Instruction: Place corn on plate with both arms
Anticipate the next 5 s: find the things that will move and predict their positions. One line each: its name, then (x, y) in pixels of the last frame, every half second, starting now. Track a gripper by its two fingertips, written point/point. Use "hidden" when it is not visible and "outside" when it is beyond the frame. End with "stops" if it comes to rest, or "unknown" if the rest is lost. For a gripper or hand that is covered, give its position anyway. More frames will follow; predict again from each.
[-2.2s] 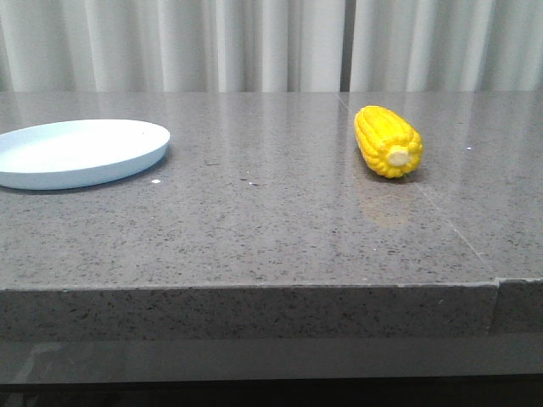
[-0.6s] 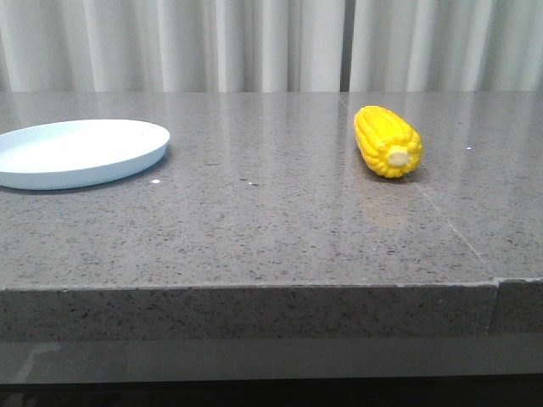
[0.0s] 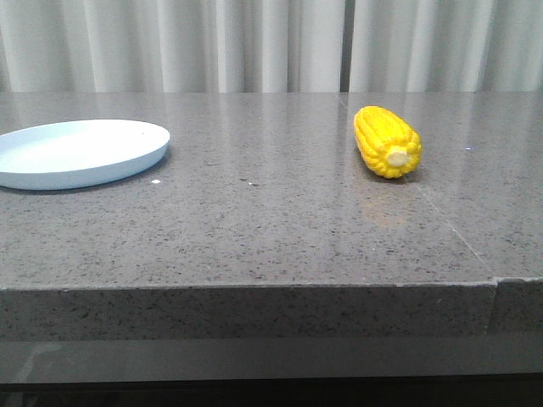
light blue plate: (76, 153) (76, 153) (76, 153) (76, 153) (76, 153) (79, 153) (123, 142) (194, 123) (223, 127) (225, 146) (227, 165)
robot's left gripper: outside outside outside outside outside outside/(16, 127) (5, 112)/(9, 111) (102, 14)/(103, 13) (157, 99)/(159, 99) (92, 31)/(131, 26) outside

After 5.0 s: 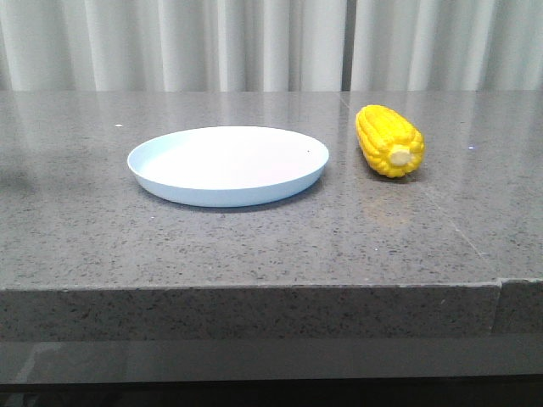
yellow corn cob: (389, 142) (389, 142) (389, 142) (389, 142) (389, 142) (389, 142) (389, 142) (373, 119) (317, 85) (235, 143) (235, 149)
robot's right gripper: outside outside outside outside outside (447, 13)/(511, 36) (359, 105)/(411, 122) (363, 112)/(398, 124) (267, 55)/(305, 77) (208, 128)/(247, 148) (209, 69)/(266, 103)

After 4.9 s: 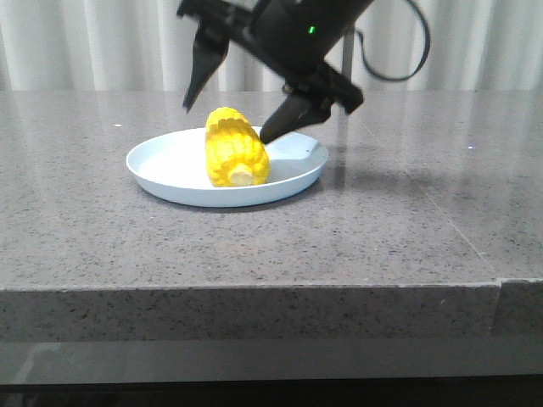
robot's right gripper: (200, 95)/(256, 127) (272, 32)/(317, 49) (368, 13)/(368, 13) outside outside outside stops

